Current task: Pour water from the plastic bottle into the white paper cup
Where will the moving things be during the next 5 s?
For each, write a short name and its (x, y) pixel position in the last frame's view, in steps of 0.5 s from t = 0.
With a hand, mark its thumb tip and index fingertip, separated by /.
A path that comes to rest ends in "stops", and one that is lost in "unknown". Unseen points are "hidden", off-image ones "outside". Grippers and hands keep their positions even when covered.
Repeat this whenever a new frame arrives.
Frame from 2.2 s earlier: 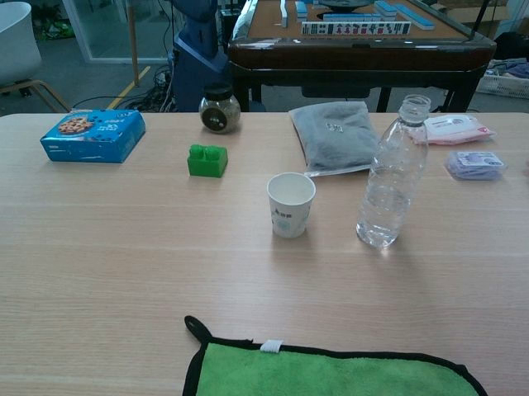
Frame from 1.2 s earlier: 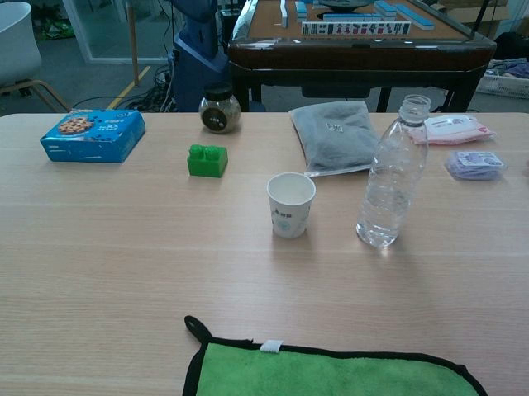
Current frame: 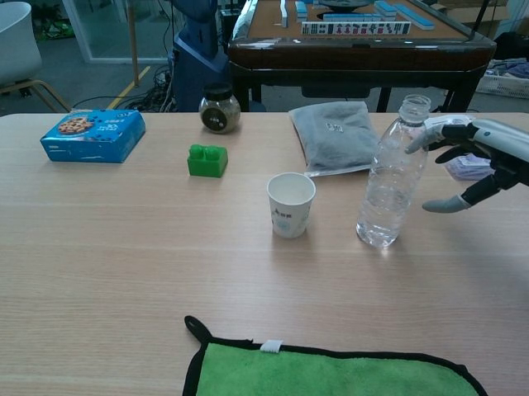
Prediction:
clear plastic bottle: (393, 175) (390, 176) (386, 178) (383, 180) (388, 174) (391, 155) (387, 141) (379, 148) (378, 153) (370, 152) (363, 147)
robot hand: (424, 206)/(407, 151) (395, 215)/(380, 160) (380, 217)/(366, 165) (370, 219)/(358, 171) (367, 213)/(361, 170) (371, 194)/(368, 149) (376, 180)/(371, 129) (378, 181)/(364, 132) (385, 183)/(360, 137) (385, 178)/(352, 136) (384, 167)/(345, 133)

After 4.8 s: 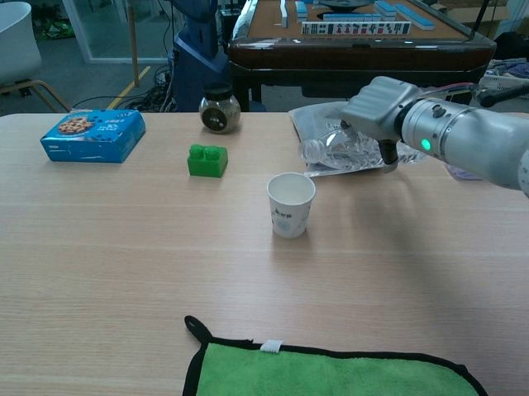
clear plastic bottle: (365, 148) (360, 145) (357, 143) (356, 141) (346, 145) (341, 155) (350, 152) (374, 160) (371, 175) (366, 176) (365, 176)
white paper cup: (291, 205) (291, 205) (283, 207) (274, 210) stops
robot hand: (384, 171)/(347, 134) (385, 162)/(343, 132) (384, 157)/(338, 131) (385, 154)/(337, 130) (371, 162)/(328, 132) (351, 186)/(324, 138) (345, 190)/(336, 137) (358, 198)/(354, 148) (363, 217)/(345, 162) (381, 222)/(361, 155) (450, 214)/(420, 138)

